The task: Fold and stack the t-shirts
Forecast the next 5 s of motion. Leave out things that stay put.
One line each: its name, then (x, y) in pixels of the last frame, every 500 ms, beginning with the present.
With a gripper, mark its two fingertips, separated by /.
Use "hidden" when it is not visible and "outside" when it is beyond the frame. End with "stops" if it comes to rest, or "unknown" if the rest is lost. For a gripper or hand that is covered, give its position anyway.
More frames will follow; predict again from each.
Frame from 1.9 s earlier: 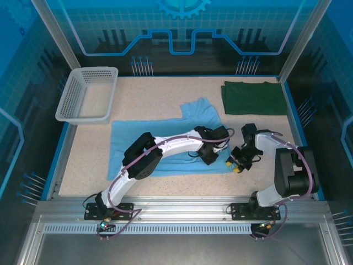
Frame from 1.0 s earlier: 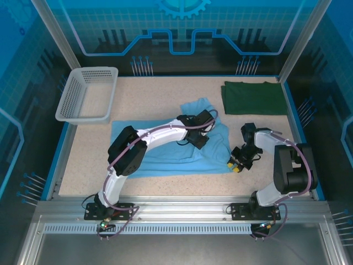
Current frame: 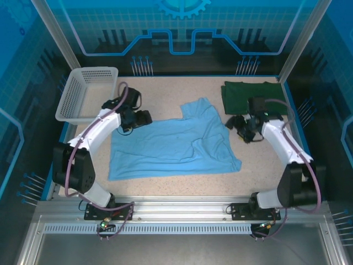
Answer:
robot's left gripper: (133, 127)/(148, 122) (125, 129)/(136, 118) (124, 121)/(133, 109) (121, 123)/(129, 111) (122, 121)/(129, 110) (125, 120)/(133, 110) (127, 116)/(134, 107) (115, 117)/(122, 109) (129, 111)/(137, 103) (123, 118)/(128, 111) (122, 118)/(127, 111)
robot's right gripper: (228, 128)/(239, 137) (206, 89)/(218, 93) (201, 95)/(209, 97) (205, 98)/(206, 98) (208, 98)/(208, 98) (218, 93)/(218, 93) (226, 96)/(226, 96) (225, 94)/(226, 94) stops

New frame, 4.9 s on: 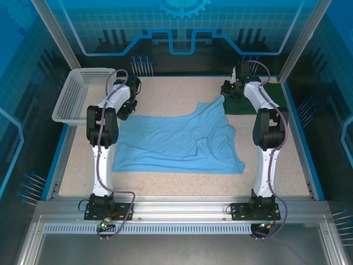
light blue t-shirt: (179, 140) (179, 139) (179, 139) (179, 139) (178, 141) (178, 146) (177, 150) (177, 151) (177, 151) (180, 150) (182, 149)
robot's left gripper: (122, 118)/(127, 111) (126, 117)/(129, 113) (127, 117)/(129, 115) (127, 114)/(127, 114) (127, 117)/(127, 117) (127, 125)/(127, 125) (122, 141)/(122, 141) (115, 142)/(122, 137) (131, 130)/(134, 128) (130, 133)/(133, 132) (128, 126)/(133, 124)
robot's right gripper: (223, 93)/(223, 93) (222, 91)/(222, 91) (222, 91)/(222, 91) (220, 91)/(220, 91) (219, 100)/(219, 100) (224, 121)/(224, 121) (226, 144)/(226, 144) (229, 155)/(234, 159) (226, 130)/(228, 132) (221, 131)/(223, 132) (221, 121)/(227, 127)

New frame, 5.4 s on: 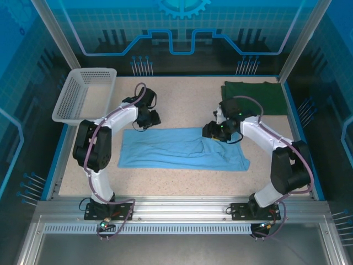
light blue t-shirt: (184, 149) (184, 149) (183, 149) (183, 149) (180, 150) (182, 149) (184, 147) (178, 145) (161, 143) (161, 137) (178, 129)
robot's left gripper: (150, 126)/(156, 123) (150, 134)/(156, 131) (150, 134)/(156, 131) (148, 133)/(155, 130) (146, 131)/(154, 128) (139, 124)/(148, 121) (135, 129)/(143, 125) (128, 133)/(138, 129) (133, 145)/(143, 142) (151, 156)/(161, 154) (178, 146)/(187, 143)
robot's right gripper: (204, 135)/(212, 138) (204, 152)/(210, 152) (207, 150)/(208, 150) (204, 151)/(204, 151) (192, 156)/(201, 157) (214, 132)/(220, 136) (225, 127)/(232, 133) (203, 115)/(212, 119) (174, 98)/(182, 103) (166, 88)/(173, 95) (198, 66)/(208, 76)

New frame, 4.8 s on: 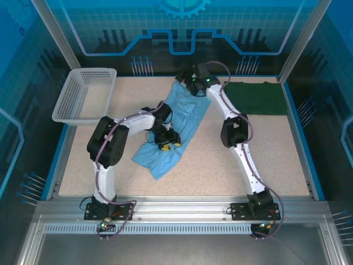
light blue t-shirt: (174, 130) (184, 127) (183, 127) (182, 128) (183, 130) (184, 131) (184, 131) (184, 131) (186, 131) stops
robot's left gripper: (169, 149)/(178, 147) (185, 145)/(195, 140) (169, 128)/(180, 122) (159, 155)/(167, 150) (163, 166)/(170, 158) (168, 148)/(181, 140) (186, 113)/(193, 111) (192, 107)/(198, 105) (187, 103)/(192, 99) (193, 98)/(201, 90) (185, 100)/(192, 91)
robot's right gripper: (177, 80)/(186, 89) (204, 89)/(216, 96) (197, 118)/(209, 123) (189, 115)/(200, 118) (183, 115)/(195, 117) (201, 120)/(213, 126) (199, 151)/(204, 153) (199, 161)/(203, 163) (204, 158)/(211, 163) (204, 150)/(215, 156) (212, 158)/(222, 164)

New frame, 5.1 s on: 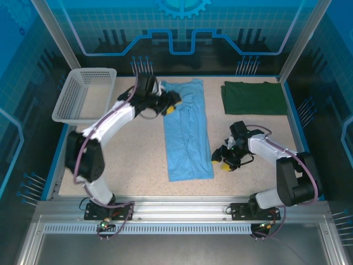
light blue t-shirt: (187, 131) (187, 131) (187, 131) (187, 131) (187, 131) (188, 135) (190, 134) (190, 124) (189, 118) stops
robot's left gripper: (176, 109)/(182, 103) (157, 184)/(166, 178) (167, 181)/(174, 178) (168, 178)/(172, 177) (169, 180)/(170, 180) (167, 182)/(167, 182) (168, 179)/(168, 179) (171, 134)/(171, 134) (169, 122)/(169, 121) (162, 115)/(171, 110) (176, 136)/(182, 132)
robot's right gripper: (213, 162)/(221, 168) (211, 174)/(217, 178) (210, 174)/(215, 177) (211, 175)/(213, 176) (212, 175)/(212, 175) (214, 185)/(214, 185) (212, 176)/(212, 176) (213, 134)/(213, 134) (207, 119)/(207, 119) (209, 115)/(215, 121) (206, 129)/(211, 133)

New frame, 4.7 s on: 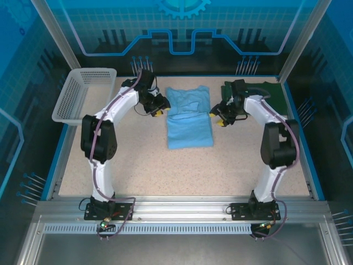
light blue t-shirt: (189, 117) (190, 117) (190, 122) (191, 127) (192, 131) (193, 130) (194, 130) (194, 129) (194, 129) (190, 142) (187, 141)
robot's left gripper: (163, 114)/(169, 110) (183, 142)/(188, 139) (175, 155)/(180, 154) (166, 151)/(172, 149) (173, 136)/(176, 135) (168, 131)/(176, 128) (165, 157)/(173, 152) (173, 166)/(178, 162) (175, 160)/(175, 160) (167, 175)/(168, 175) (167, 166)/(167, 166)
robot's right gripper: (211, 117)/(216, 123) (201, 135)/(205, 138) (205, 151)/(207, 153) (211, 152)/(214, 153) (201, 131)/(203, 132) (206, 128)/(211, 131) (213, 150)/(222, 155) (214, 157)/(220, 160) (216, 158)/(216, 158) (214, 176)/(214, 176) (212, 166)/(213, 166)

